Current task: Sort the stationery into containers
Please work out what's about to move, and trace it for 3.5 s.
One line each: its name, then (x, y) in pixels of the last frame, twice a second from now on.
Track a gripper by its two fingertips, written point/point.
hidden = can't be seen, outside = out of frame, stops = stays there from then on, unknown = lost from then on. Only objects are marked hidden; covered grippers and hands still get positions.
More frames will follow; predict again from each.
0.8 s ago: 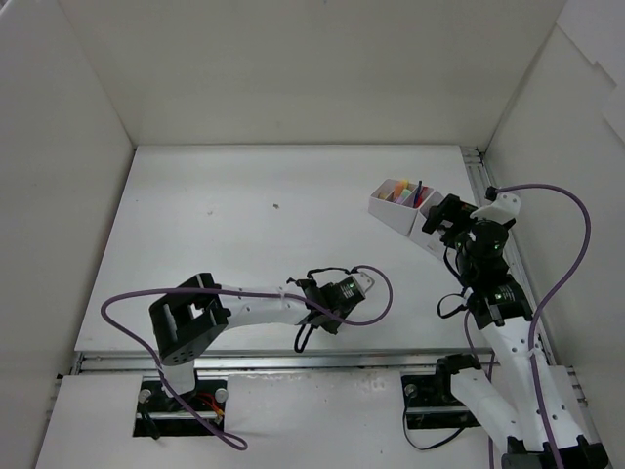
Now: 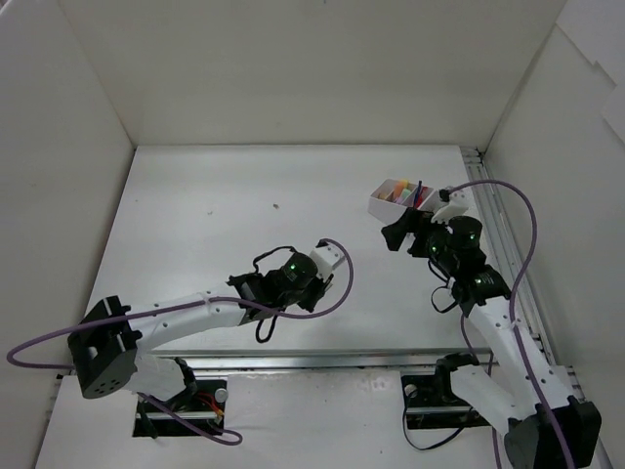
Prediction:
small white eraser: (327, 286) hidden hidden hidden (374, 184) hidden hidden hidden
robot's left gripper: (320, 289)/(323, 291) (316, 276)/(319, 278) (310, 271)/(312, 273) (291, 254)/(319, 274) (205, 244)/(239, 239) (196, 255)/(229, 247) (197, 258)/(230, 250) (175, 257)/(208, 245)
robot's right gripper: (382, 230)/(411, 232) (322, 259)/(340, 259) (314, 269)/(316, 269) (318, 249)/(319, 249) (380, 171)/(381, 171) (387, 178)/(389, 177) (381, 167)/(404, 165) (405, 222)/(441, 226)

